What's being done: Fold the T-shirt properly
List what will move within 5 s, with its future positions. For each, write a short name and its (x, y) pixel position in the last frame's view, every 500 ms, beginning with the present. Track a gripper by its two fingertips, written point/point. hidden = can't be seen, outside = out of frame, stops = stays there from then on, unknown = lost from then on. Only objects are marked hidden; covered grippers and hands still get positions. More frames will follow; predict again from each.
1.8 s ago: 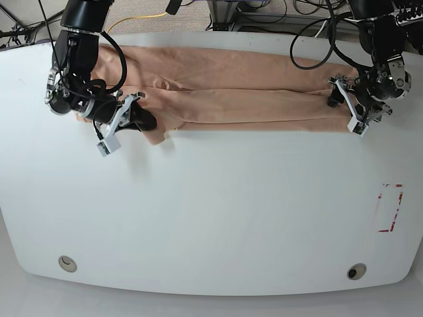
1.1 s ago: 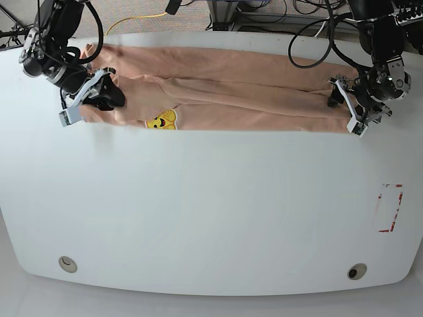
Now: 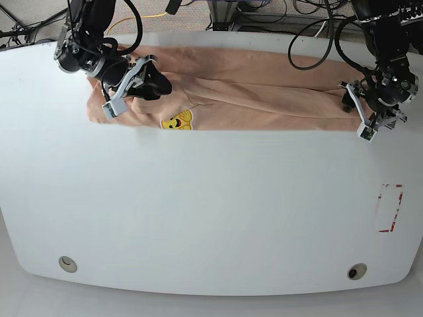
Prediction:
peach T-shirt with yellow emoji print: (222, 89) (226, 90) (226, 90) (226, 90) (227, 92) (213, 93) (197, 93) (193, 94) (192, 95) stops
robot's left gripper: (369, 128)/(348, 118) (385, 126)/(364, 118) (393, 110)/(369, 108) (374, 107)/(353, 106) (366, 106)/(363, 105) (323, 116)/(320, 113) (268, 115)/(265, 112) (253, 124)/(246, 117) (214, 116)/(200, 94) (285, 130)/(269, 113) (282, 117)/(266, 105)
robot's right gripper: (166, 95)/(156, 99) (147, 90)/(137, 93) (146, 90)/(136, 93) (145, 91)/(136, 93) (145, 91)/(136, 94) (145, 91)/(136, 94) (148, 92)/(138, 95) (149, 92)/(140, 95) (149, 96)/(139, 98) (140, 119)/(124, 122) (83, 115)/(62, 108)

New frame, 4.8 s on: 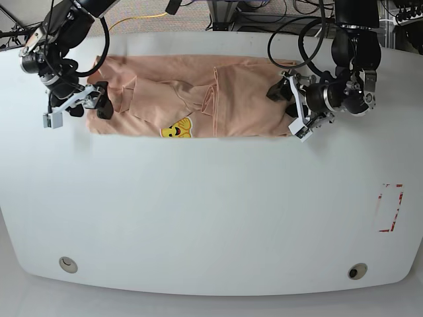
peach T-shirt with yellow emoji print: (192, 97) (191, 98) (191, 98) (189, 100) (182, 106) (175, 112) (172, 115) (174, 115) (175, 114) (177, 111) (179, 110)
robot's left gripper: (286, 118)/(270, 104) (282, 118)/(266, 105) (282, 118)/(266, 105) (277, 120)/(260, 109) (245, 120)/(228, 107) (215, 118)/(198, 106) (213, 118)/(196, 105) (220, 119)/(203, 104) (246, 137)/(227, 126) (313, 146)/(294, 137) (283, 132)/(265, 119)
robot's right gripper: (107, 121)/(82, 118) (77, 104)/(59, 95) (121, 108)/(101, 103) (110, 106)/(108, 106) (103, 121)/(100, 122) (147, 131)/(144, 133) (183, 124)/(180, 126) (186, 107)/(162, 127) (210, 91)/(189, 114) (229, 86)/(211, 113) (207, 119)/(188, 140)

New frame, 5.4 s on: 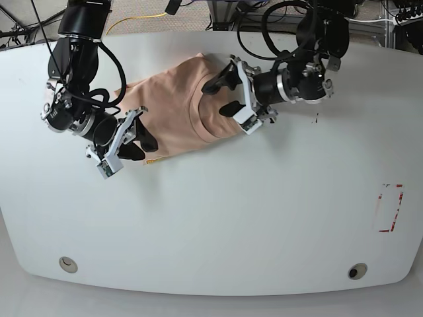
peach T-shirt with yellow emoji print: (179, 110) (181, 112) (188, 116) (217, 125) (247, 134) (246, 133) (246, 135) (330, 142) (395, 125) (410, 115) (411, 113)
robot's left gripper: (223, 119)/(207, 100) (193, 103)/(180, 83) (213, 121)/(201, 102) (250, 156)/(238, 138) (274, 184)/(261, 164) (257, 158)/(240, 141) (252, 149)/(234, 137) (343, 154)/(323, 148) (409, 136)/(392, 132) outside/(420, 125) (389, 166)/(367, 160)
robot's right gripper: (156, 153)/(145, 160) (156, 167)/(146, 173) (150, 145)/(140, 151) (168, 120)/(157, 129) (228, 101)/(218, 109) (223, 115)/(213, 125) (159, 128)/(148, 134) (149, 129)/(137, 135) (150, 127)/(139, 133) (149, 126)/(138, 132) (139, 150)/(126, 155)

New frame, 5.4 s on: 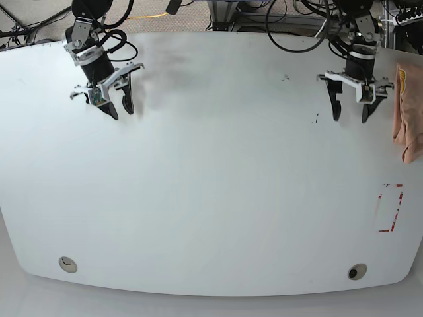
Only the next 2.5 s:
robot's left gripper: (367, 127)/(343, 125) (348, 34)/(324, 31) outside outside (306, 3)/(293, 1) (303, 7)/(290, 5)
robot's right gripper: (131, 115)/(118, 120) (126, 38)/(114, 41) outside outside (157, 4)/(148, 3) (158, 6)/(149, 5)

